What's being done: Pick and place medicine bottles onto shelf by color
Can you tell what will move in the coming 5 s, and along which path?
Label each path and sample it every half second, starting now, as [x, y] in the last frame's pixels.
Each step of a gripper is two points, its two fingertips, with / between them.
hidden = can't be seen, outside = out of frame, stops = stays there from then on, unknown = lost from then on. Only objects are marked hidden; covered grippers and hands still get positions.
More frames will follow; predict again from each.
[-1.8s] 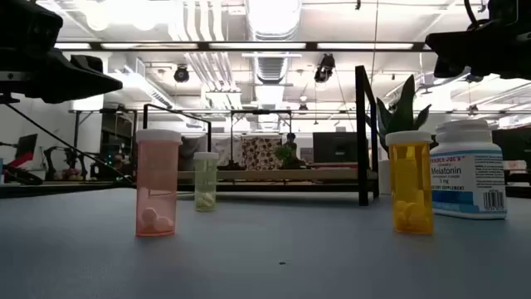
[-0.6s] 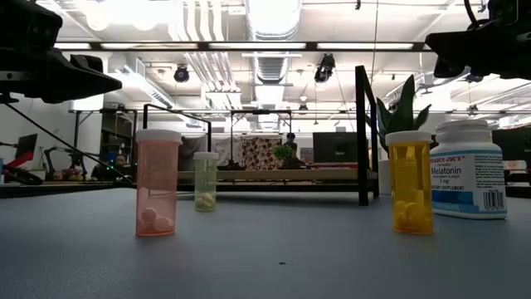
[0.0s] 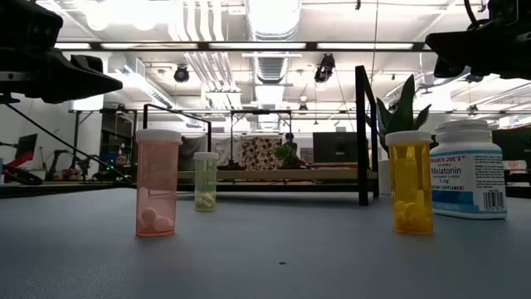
robot's left gripper: [118, 97]/[118, 97] [118, 97]/[117, 97] [122, 31]/[122, 31] outside outside outside outside outside [219, 35]/[219, 35] [223, 106]/[228, 100] [217, 142]/[220, 143]
robot's right gripper: [417, 61]/[417, 61] [417, 61]/[417, 61] [417, 61]/[417, 61] [417, 58]/[417, 58] [414, 26]/[414, 26] outside outside outside outside outside outside

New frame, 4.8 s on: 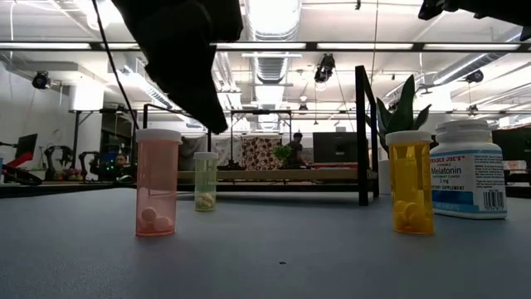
pale green pill bottle: [206, 182] [206, 182] [206, 182] [206, 182] [207, 167] [207, 119] [183, 140] [179, 146] [179, 147] [178, 149] [177, 152]
robot's left gripper: [219, 132]/[222, 131] [211, 153]/[213, 158] [209, 158]/[210, 162] [207, 160]/[208, 162] [209, 150]/[210, 150] [207, 101]/[211, 99] [181, 127]/[188, 128] [178, 132]/[186, 134] [178, 133]/[186, 135] [177, 134]/[186, 136] [169, 139]/[181, 142]

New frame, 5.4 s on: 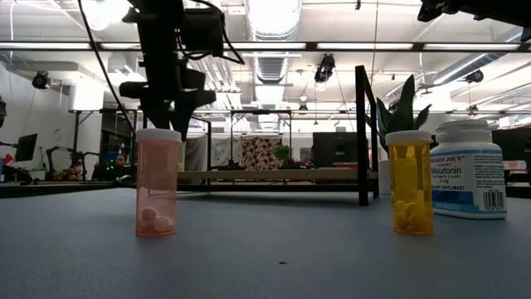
robot's left gripper: [169, 137]/[180, 140] [183, 120]/[189, 121] [181, 133]/[182, 133] [178, 137]/[179, 138] [175, 138]/[175, 138] [175, 135]/[175, 135] [221, 84]/[222, 84] [253, 36]/[253, 36] [240, 44]/[240, 44] [222, 43]/[222, 43] [192, 39]/[192, 39]
robot's right gripper: outside outside outside outside outside outside outside [380, 4]/[380, 4] outside outside [418, 64]/[418, 69]

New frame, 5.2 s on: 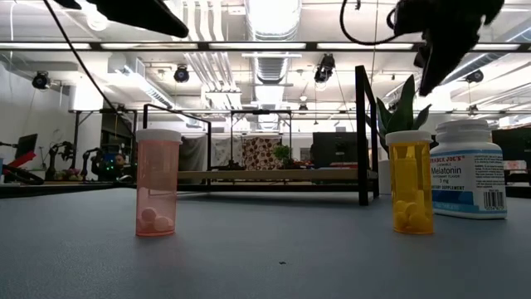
small amber pill bottle: hidden hidden hidden hidden hidden hidden hidden [400, 73] [377, 50] [328, 35] [285, 43]
robot's left gripper: [186, 33]/[185, 33] [181, 36]/[181, 36] [181, 37]/[180, 37] [178, 43]/[177, 43] [177, 44]/[177, 44] [177, 45]/[176, 45] [176, 47]/[176, 47] [179, 44]/[178, 44] [179, 44]/[178, 44] [177, 48]/[177, 48] [162, 48]/[162, 48]
robot's right gripper: [419, 94]/[416, 99] [388, 120]/[392, 120] [399, 140]/[415, 141] [400, 159]/[416, 155] [398, 167]/[414, 164] [402, 169]/[412, 167] [405, 165]/[413, 163] [409, 95]/[415, 94] [373, 31]/[378, 34] [319, 23]/[323, 26] [280, 25]/[283, 29]

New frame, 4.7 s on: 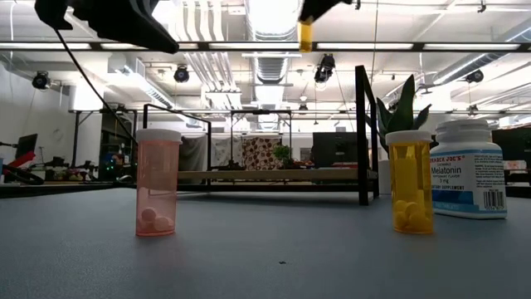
small amber pill bottle: [305, 35] [272, 49] [239, 77] [211, 106] [199, 128] [199, 140] [198, 140] [187, 140] [193, 147] [198, 154] [198, 154]
robot's left gripper: [176, 48]/[175, 49] [155, 36]/[154, 36] [146, 24]/[145, 24] stops
robot's right gripper: [301, 22]/[305, 25] [269, 34]/[272, 37] [241, 59]/[245, 61] [206, 89]/[210, 90] [195, 115]/[198, 115] [197, 121]/[201, 121] [196, 122]/[200, 122] [187, 123]/[192, 123] [196, 133]/[200, 133] [197, 140]/[202, 140] [193, 134]/[203, 134]

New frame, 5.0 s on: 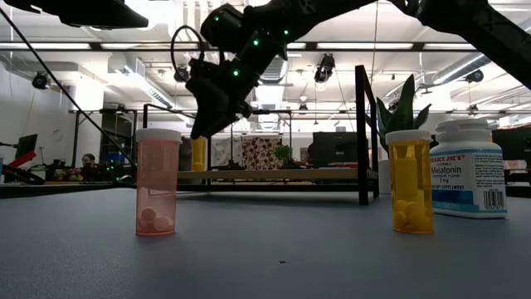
robot's left gripper: [146, 22]/[146, 22] [146, 22]/[146, 22] [146, 22]/[146, 22] [146, 22]/[146, 22] [146, 22]/[146, 22] [147, 19]/[147, 19] [149, 12]/[149, 11] [157, 4]/[157, 4] outside stops
robot's right gripper: [193, 134]/[203, 134] [212, 105]/[217, 106] [211, 140]/[211, 140] [206, 141]/[206, 141] [216, 130]/[216, 130] [212, 92]/[212, 92] [272, 7]/[272, 7] [413, 63]/[425, 78] [431, 105]/[454, 112] [442, 132]/[465, 132] [419, 113]/[431, 115]

